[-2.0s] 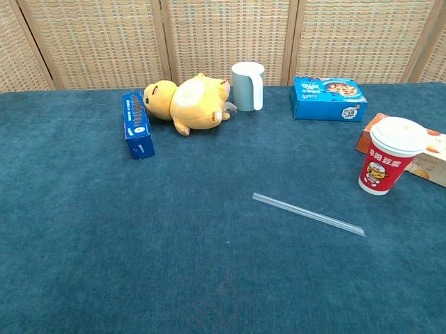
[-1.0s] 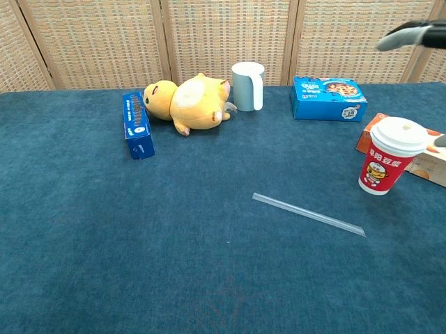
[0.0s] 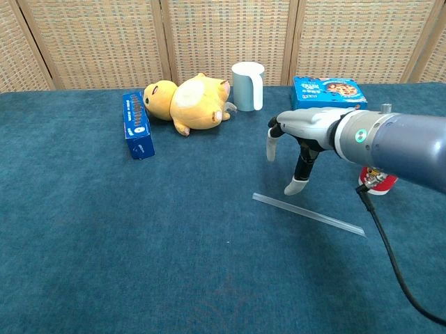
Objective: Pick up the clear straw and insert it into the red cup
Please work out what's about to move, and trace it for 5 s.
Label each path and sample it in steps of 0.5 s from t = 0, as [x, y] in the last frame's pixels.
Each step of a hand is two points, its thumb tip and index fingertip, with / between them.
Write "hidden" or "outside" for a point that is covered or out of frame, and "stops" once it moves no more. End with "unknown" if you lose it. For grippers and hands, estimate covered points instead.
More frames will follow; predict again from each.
clear straw: [309, 215] [309, 215] [309, 215] [309, 215] [309, 216] [308, 215] [300, 210] [255, 152] [272, 45] [339, 24] [391, 50]
robot hand: [286, 193]/[270, 159] [280, 201]/[277, 176] [261, 202]/[262, 187] [261, 208]/[262, 195] [268, 208]/[269, 196] [275, 215]/[275, 203] [270, 213]/[272, 205] [227, 145]/[228, 136] [242, 14]/[242, 3] [325, 0]/[328, 0] [379, 19]/[378, 13]

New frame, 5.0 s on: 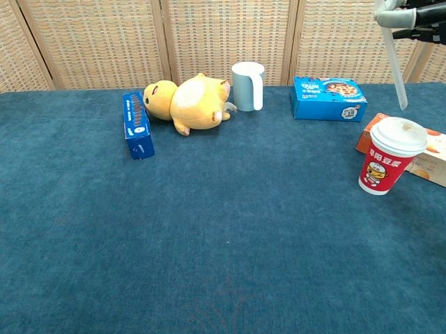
clear straw: [391, 50] [400, 55] [399, 61] [393, 65] [389, 67] [393, 68] [393, 72] [394, 75] [396, 74] [402, 79] [403, 95]
robot hand: [379, 19]/[378, 13] [389, 27]/[387, 21] [388, 35]/[386, 29] [382, 43]/[380, 37] [378, 44]/[376, 37] [382, 46]/[380, 40] [381, 48]/[379, 43] [383, 53]/[381, 47] [389, 54]/[386, 48] [397, 59]/[394, 54] [398, 76]/[395, 71]

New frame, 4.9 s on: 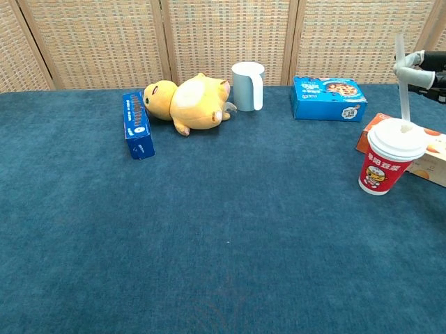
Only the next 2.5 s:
clear straw: [403, 92] [402, 106] [399, 111] [400, 125] stops
robot hand: [399, 73]/[395, 68] [397, 89]/[395, 83] [395, 94]/[392, 88] [393, 102]/[383, 82] [399, 116]/[388, 75] [423, 134]/[403, 64]

